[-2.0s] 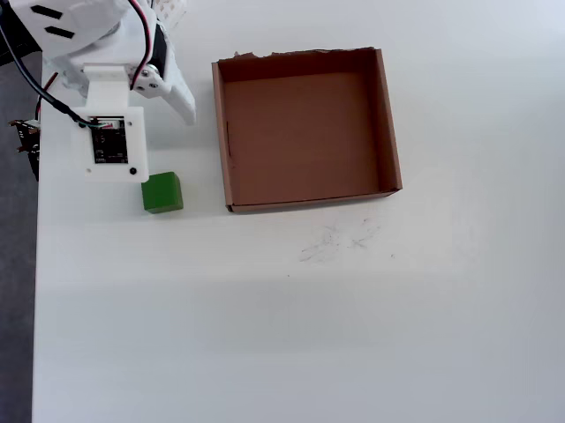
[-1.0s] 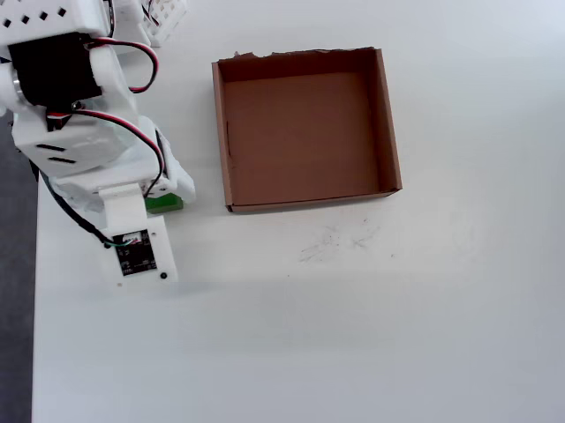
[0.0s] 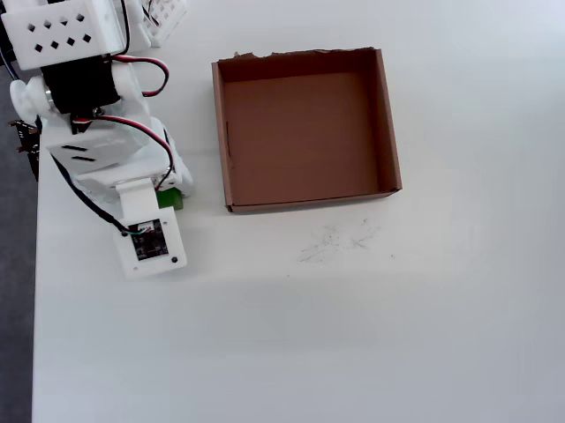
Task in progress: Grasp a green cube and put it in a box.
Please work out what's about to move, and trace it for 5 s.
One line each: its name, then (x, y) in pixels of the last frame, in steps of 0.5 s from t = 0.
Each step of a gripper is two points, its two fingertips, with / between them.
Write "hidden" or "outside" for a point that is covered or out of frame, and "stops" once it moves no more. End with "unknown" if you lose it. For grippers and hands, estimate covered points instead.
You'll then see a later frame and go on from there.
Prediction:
green cube: (162, 193) (165, 191) (167, 190) (204, 171) (259, 143) (274, 132) (275, 130) hidden (275, 130) stops
gripper: (138, 209)/(160, 206) (140, 207)/(153, 205) (143, 198)/(153, 197) (163, 195)/(174, 192) (234, 168)/(245, 164) (254, 155)/(263, 151) (255, 155)/(269, 148) (245, 162)/(271, 152) (148, 176)/(168, 173) (113, 137)/(122, 136) (109, 131)/(113, 131)

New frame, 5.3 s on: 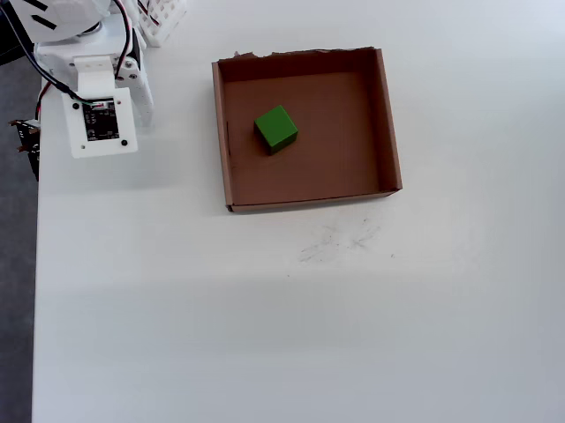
gripper: (112, 129)/(119, 128) (117, 124)/(127, 123) (122, 120)/(137, 134) (122, 120)/(137, 134) (122, 120)/(137, 134) (128, 119)/(141, 130) (141, 115)/(143, 116) (126, 117)/(126, 117) (135, 118)/(135, 118) (93, 126)/(93, 126) (93, 122)/(97, 123)

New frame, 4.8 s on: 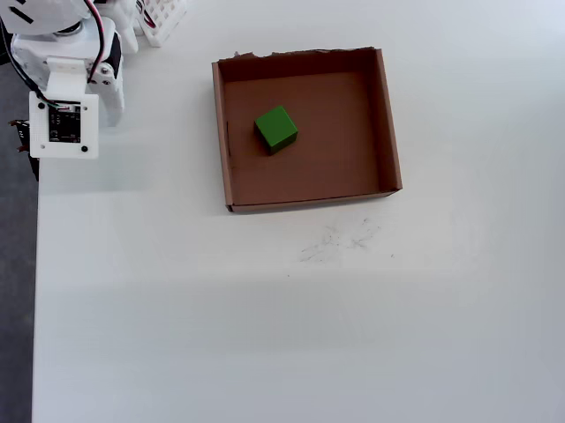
gripper: (89, 124)/(89, 124) (94, 127)/(94, 127) (100, 133)/(100, 133) (105, 124)/(111, 125) (108, 121)/(123, 124) stops

